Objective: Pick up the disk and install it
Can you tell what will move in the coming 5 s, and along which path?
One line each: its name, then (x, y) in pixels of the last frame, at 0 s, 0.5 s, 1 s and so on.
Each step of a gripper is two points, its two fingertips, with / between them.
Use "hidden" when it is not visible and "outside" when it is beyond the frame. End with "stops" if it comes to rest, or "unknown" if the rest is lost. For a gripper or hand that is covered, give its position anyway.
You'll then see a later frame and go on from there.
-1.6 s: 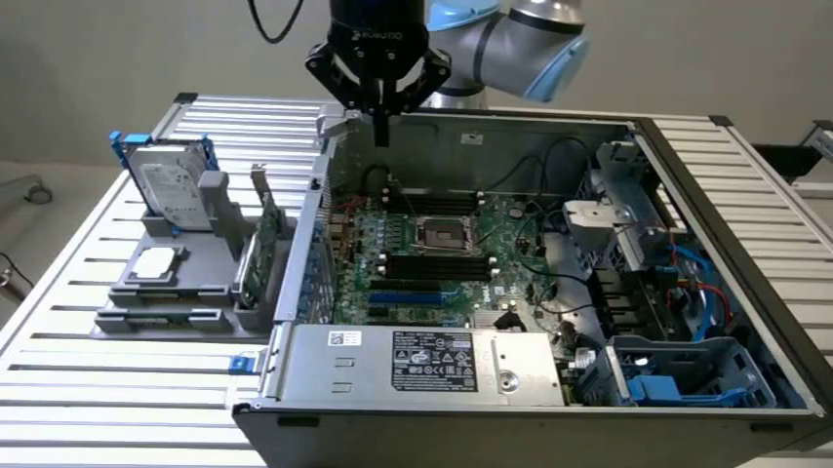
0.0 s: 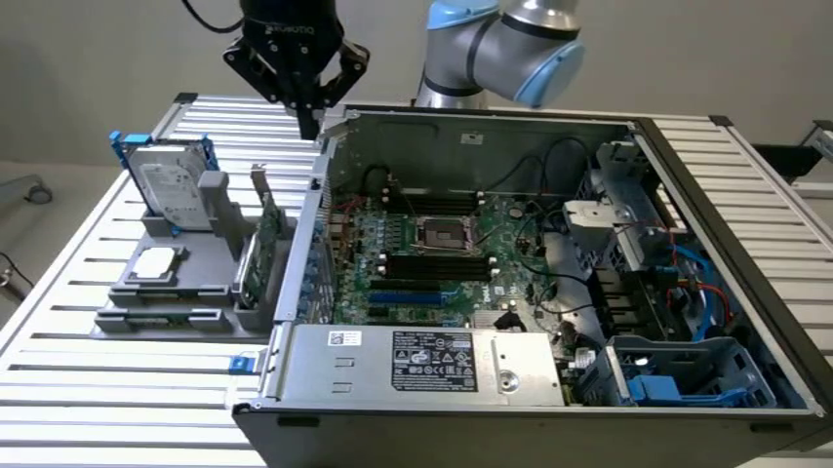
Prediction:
gripper: (313, 137)/(313, 137) (292, 135)/(292, 135) (272, 134)/(271, 134) (252, 132)/(251, 132) (232, 130)/(232, 130) (214, 128)/(213, 128) (198, 125)/(198, 124) (185, 121)/(184, 120) (174, 116)/(174, 116) (167, 111)/(166, 111) (160, 108)/(159, 108)

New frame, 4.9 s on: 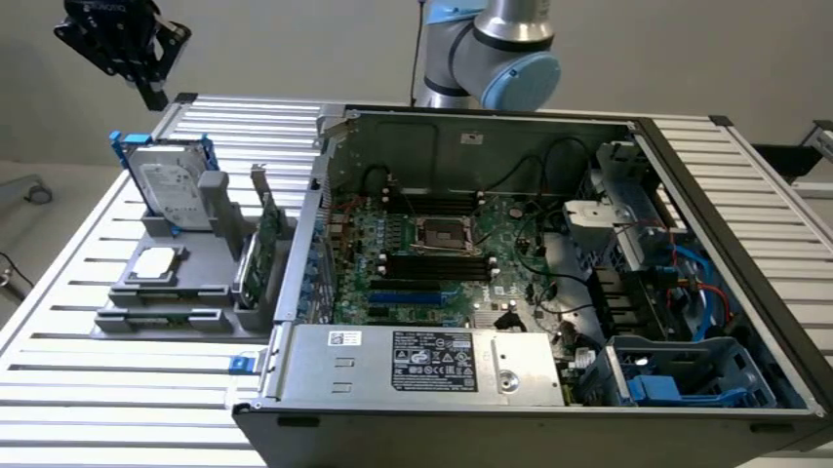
gripper: (161, 109)/(160, 109) (153, 106)/(153, 106) (145, 104)/(144, 103) (138, 102)/(138, 102) stops

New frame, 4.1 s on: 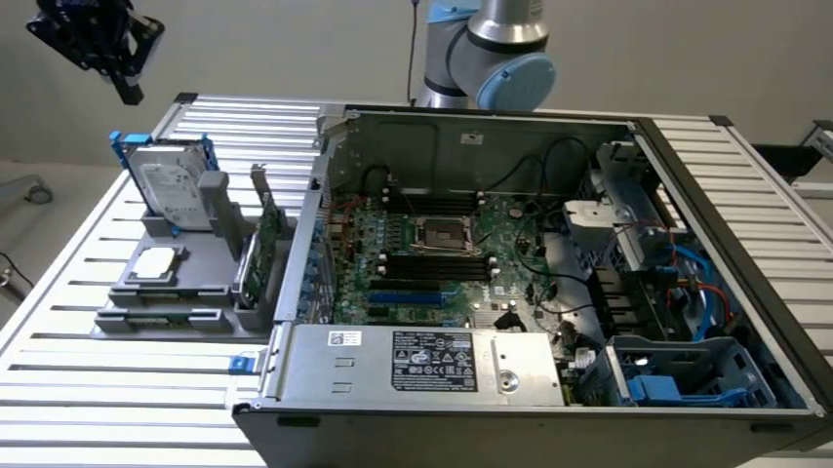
gripper: (136, 103)/(136, 103) (135, 104)/(135, 104) (135, 105)/(134, 105) (134, 106)/(133, 106) (134, 108)/(133, 108) (133, 110)/(133, 110) (133, 112)/(133, 112) (133, 114)/(132, 114) stops

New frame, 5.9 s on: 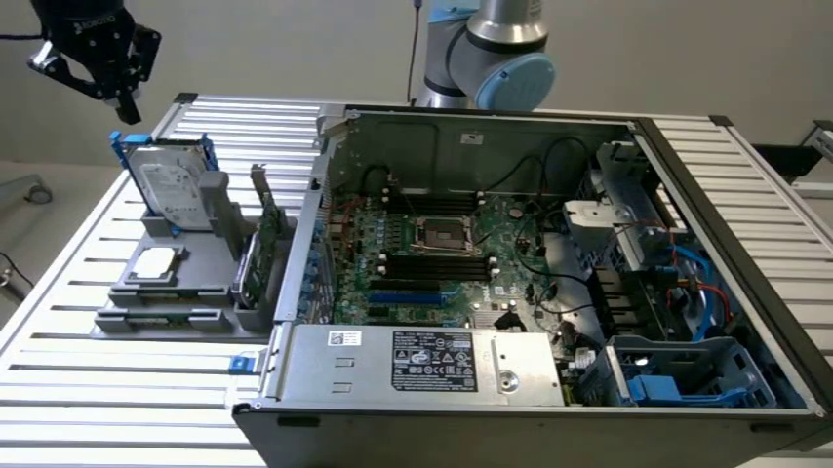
gripper: (133, 122)/(132, 123) (133, 123)/(132, 124) (133, 124)/(133, 124) (133, 125)/(133, 125) (134, 126)/(133, 126) (134, 127)/(134, 127) (135, 128)/(135, 128) (135, 129)/(135, 129) (135, 129)/(135, 129) (137, 124)/(133, 133) (135, 120)/(126, 138)

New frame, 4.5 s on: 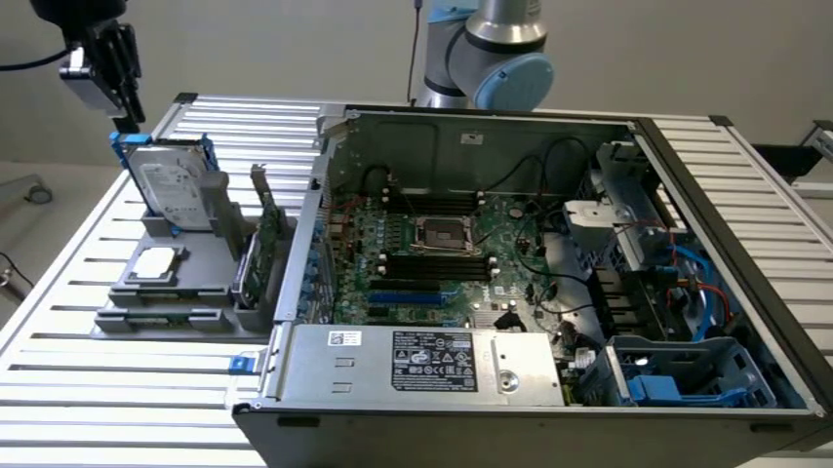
gripper: (137, 124)/(133, 133) (135, 120)/(126, 138) (139, 120)/(126, 145) (142, 125)/(130, 150) (146, 129)/(134, 154) (147, 135)/(136, 159) (149, 140)/(138, 165) (151, 146)/(140, 171) (152, 151)/(141, 176) stops

